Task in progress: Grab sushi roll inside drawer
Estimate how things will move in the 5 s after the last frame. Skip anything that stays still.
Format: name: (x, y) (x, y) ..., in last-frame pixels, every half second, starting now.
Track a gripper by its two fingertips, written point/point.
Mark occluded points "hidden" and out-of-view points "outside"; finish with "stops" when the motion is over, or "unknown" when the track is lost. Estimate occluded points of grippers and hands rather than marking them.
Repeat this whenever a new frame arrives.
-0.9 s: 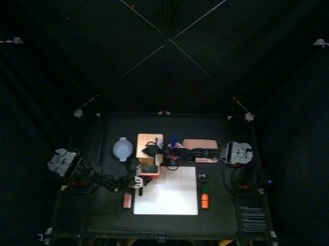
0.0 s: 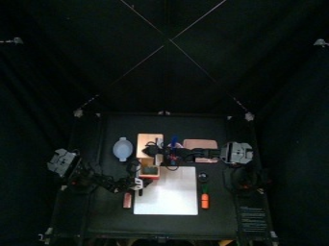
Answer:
robot's left gripper: (148, 184)/(153, 185) (147, 186)/(153, 187) (147, 185)/(153, 186) (147, 187)/(153, 189) (141, 189)/(146, 191) (135, 181)/(136, 185) (135, 163)/(134, 173) (134, 155)/(134, 166) (134, 155)/(134, 167) (134, 156)/(134, 168) (134, 152)/(134, 165)
robot's right gripper: (143, 152)/(143, 152) (143, 152)/(143, 152) (143, 152)/(143, 152) (143, 152)/(143, 152) (143, 152)/(143, 152) (143, 153)/(143, 153) (141, 156)/(141, 156) (154, 164)/(154, 164) (165, 169)/(165, 169) (167, 170)/(167, 170) (157, 170)/(157, 170)

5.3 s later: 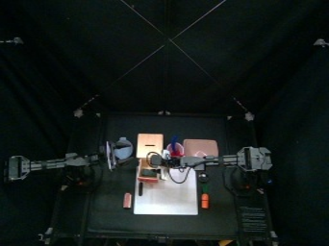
robot's left gripper: (130, 146)/(132, 159) (130, 146)/(131, 159) (130, 147)/(132, 159) (126, 141)/(130, 152) stops

